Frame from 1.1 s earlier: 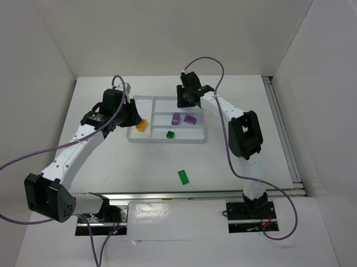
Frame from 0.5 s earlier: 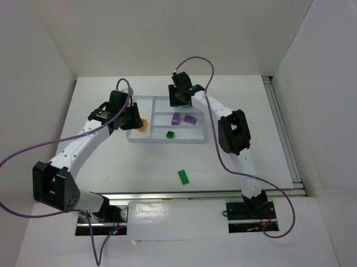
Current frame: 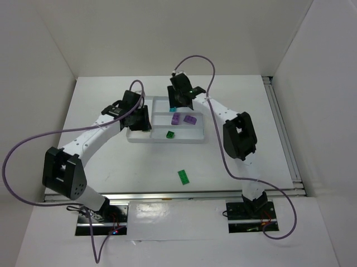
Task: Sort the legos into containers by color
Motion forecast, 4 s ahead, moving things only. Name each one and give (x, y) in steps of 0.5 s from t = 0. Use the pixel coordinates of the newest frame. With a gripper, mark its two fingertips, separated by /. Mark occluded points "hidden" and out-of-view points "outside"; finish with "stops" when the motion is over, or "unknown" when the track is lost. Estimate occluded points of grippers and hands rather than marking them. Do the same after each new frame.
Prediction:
long green lego brick: (184, 177) (184, 177) (184, 177) (184, 177) hidden (187, 127) (185, 130) (182, 133) (182, 133)
robot's left gripper: (144, 128)/(150, 128) (156, 132)/(162, 131) (151, 128)/(167, 127) (125, 107)/(142, 101) (121, 105)/(138, 99) (123, 109)/(140, 103) stops
robot's right gripper: (172, 104)/(181, 103) (206, 100)/(220, 101) (181, 155)/(198, 149) (176, 181)/(189, 172) (178, 163)/(184, 160) (185, 124)/(191, 123) (181, 127)/(189, 126) (180, 125)/(193, 123) (233, 108)/(250, 117)

